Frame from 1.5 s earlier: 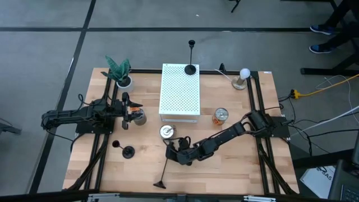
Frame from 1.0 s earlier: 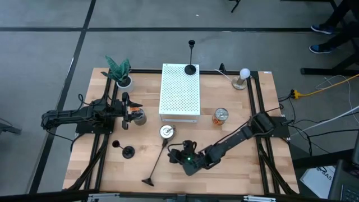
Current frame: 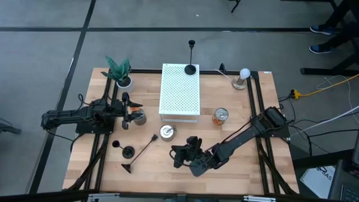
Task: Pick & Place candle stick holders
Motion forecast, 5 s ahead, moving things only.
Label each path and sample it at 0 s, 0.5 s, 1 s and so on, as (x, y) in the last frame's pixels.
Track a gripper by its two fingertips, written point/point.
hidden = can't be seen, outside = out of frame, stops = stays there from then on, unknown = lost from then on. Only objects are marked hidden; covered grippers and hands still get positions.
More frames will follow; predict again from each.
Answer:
robot's left gripper: (143, 106)/(143, 113) (143, 106)/(143, 113) (143, 106)/(143, 113) (143, 106)/(143, 113) (143, 106)/(143, 113) (143, 106)/(143, 113) (143, 103)/(143, 109) (141, 107)/(140, 114) (137, 115)/(137, 119) (137, 122)/(137, 123) (139, 114)/(139, 114)
robot's right gripper: (172, 146)/(172, 146) (169, 152)/(169, 152) (170, 155)/(171, 155) (173, 153)/(174, 152) (169, 155)/(169, 154) (169, 158)/(169, 157) stops

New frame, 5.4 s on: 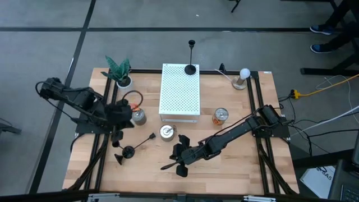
black candlestick holder: (135, 148) (135, 148) (135, 148) (135, 148) (135, 148) (135, 148) (135, 148) (135, 148) (135, 148) (136, 151) (145, 163)
black candlestick holder: (123, 149) (123, 149) (123, 149) (123, 149) (123, 149) (123, 148) (123, 148) (123, 148) (124, 148) (126, 148) (132, 139)
robot's left gripper: (134, 126)/(134, 126) (118, 148)/(118, 148) (111, 156)/(111, 156) (113, 162)/(114, 163) (111, 160)/(115, 164) (117, 156)/(122, 161) (119, 150)/(123, 155) (123, 144)/(127, 148) (125, 145)/(126, 146) (128, 146)/(129, 146) (135, 136)/(135, 136)

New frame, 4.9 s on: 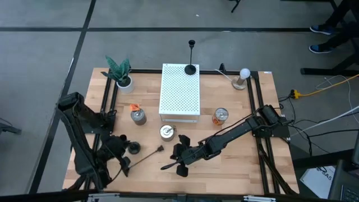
black candlestick holder: (142, 160) (151, 170) (157, 175) stops
black candlestick holder: (130, 144) (139, 128) (149, 123) (160, 120) (168, 107) (173, 92) (174, 84) (172, 76) (174, 66) (176, 61) (177, 58)
robot's left gripper: (131, 141)/(132, 141) (141, 121)/(141, 121) (151, 121)/(151, 121) (163, 121)/(163, 121) (169, 104)/(169, 104) (176, 88)/(176, 89) (174, 82)/(174, 82) (172, 72)/(172, 73) (173, 62)/(173, 62) (177, 52)/(177, 52) (176, 54)/(177, 54)
robot's right gripper: (171, 158)/(171, 157) (171, 158)/(171, 157) (175, 164)/(175, 163) (182, 160)/(182, 159) (199, 159)/(199, 158) (214, 148)/(214, 147) (224, 141)/(224, 140) (223, 132)/(223, 131) (223, 126)/(223, 125) stops

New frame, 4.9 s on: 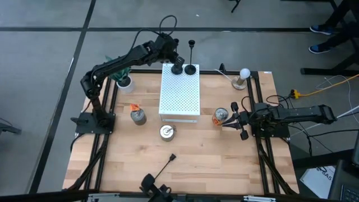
robot's left gripper: (177, 54)/(177, 55) (176, 53)/(177, 54) (175, 53)/(178, 55) (171, 53)/(175, 57) (163, 72)/(167, 76) (167, 90)/(171, 95) (168, 109)/(171, 115) (168, 138)/(170, 144) (163, 158)/(166, 164) (163, 161)/(167, 166) (167, 163)/(170, 167)
robot's right gripper: (222, 126)/(222, 124) (222, 126)/(222, 124) (222, 126)/(222, 124) (222, 126)/(222, 125) (221, 123)/(221, 122) (221, 116)/(221, 114) (222, 124)/(222, 122) stops

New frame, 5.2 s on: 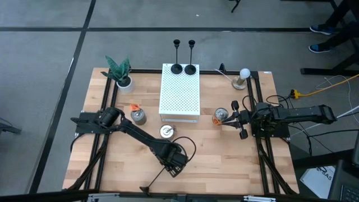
black candlestick holder: (158, 175) (157, 170) (159, 166) (168, 160) (187, 116) (193, 82) (195, 69) (191, 69) (187, 71) (183, 66) (181, 67)
robot's left gripper: (166, 162)/(169, 166) (167, 162)/(168, 165) (169, 161)/(169, 161) (178, 162)/(178, 163) (194, 114)/(194, 114) (196, 72)/(197, 72) (199, 62)/(199, 62) (194, 63)/(194, 64) (187, 64)/(187, 64) (182, 58)/(183, 58) (181, 58)/(181, 59)

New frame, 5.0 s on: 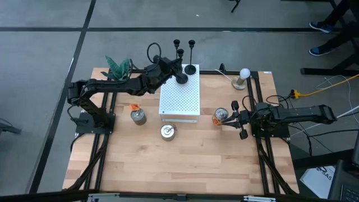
black candlestick holder: (181, 67) (181, 67) (182, 67) (182, 67) (182, 68) (181, 68) (180, 69) (179, 72) stops
robot's left gripper: (181, 58)/(181, 59) (180, 59)/(180, 59) (181, 58)/(181, 58) (182, 59)/(183, 59) (181, 58)/(184, 60) (182, 59)/(187, 63) (178, 55)/(183, 59) (178, 55)/(183, 59) (178, 55)/(183, 60) (174, 54)/(181, 60) (170, 66)/(179, 72)

